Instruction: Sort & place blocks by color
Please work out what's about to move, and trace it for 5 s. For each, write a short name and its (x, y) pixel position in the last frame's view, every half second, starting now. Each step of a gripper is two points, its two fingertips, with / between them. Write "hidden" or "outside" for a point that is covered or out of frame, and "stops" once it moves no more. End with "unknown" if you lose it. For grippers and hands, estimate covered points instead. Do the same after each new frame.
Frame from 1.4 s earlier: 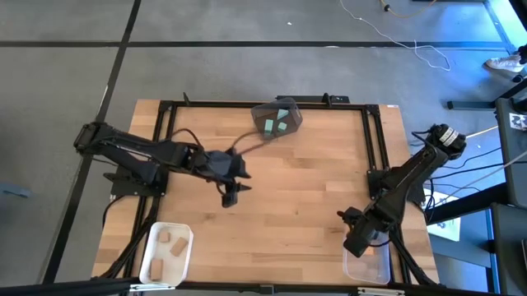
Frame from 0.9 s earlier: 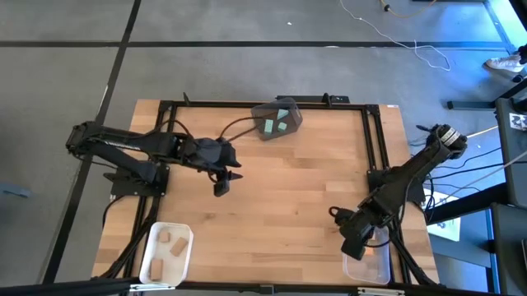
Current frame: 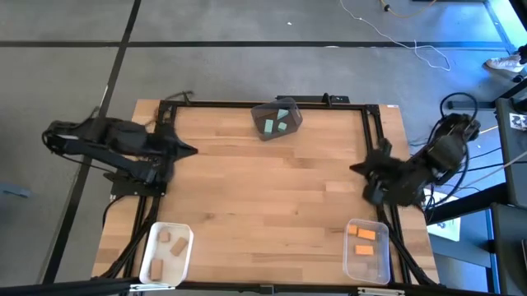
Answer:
robot's left gripper: (200, 152)/(200, 152) (180, 147)/(180, 147) (163, 146)/(163, 146) (165, 152)/(165, 152) (191, 163)/(191, 163) (204, 170)/(204, 170) stops
robot's right gripper: (349, 170)/(349, 170) (357, 169)/(357, 169) (378, 159)/(378, 159) (377, 162)/(377, 162) (360, 181)/(360, 181) (341, 190)/(341, 190) stops

